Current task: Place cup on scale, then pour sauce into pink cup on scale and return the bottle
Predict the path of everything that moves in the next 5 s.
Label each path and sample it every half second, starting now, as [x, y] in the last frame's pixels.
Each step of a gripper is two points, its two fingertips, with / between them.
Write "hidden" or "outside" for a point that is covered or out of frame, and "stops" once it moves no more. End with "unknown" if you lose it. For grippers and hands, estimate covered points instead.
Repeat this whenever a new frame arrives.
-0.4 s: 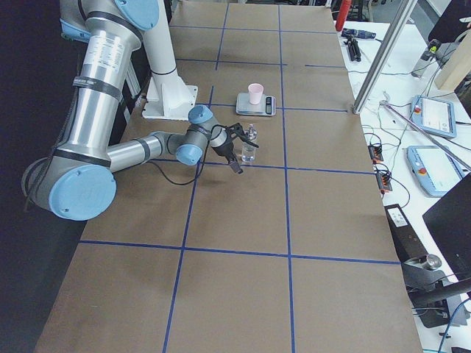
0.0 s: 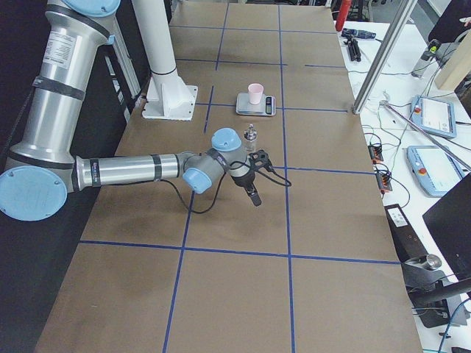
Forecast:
robot's right gripper: [249, 187]/[258, 204] [264, 217]/[272, 240] [268, 234]/[276, 260] [259, 242]/[263, 270] stops

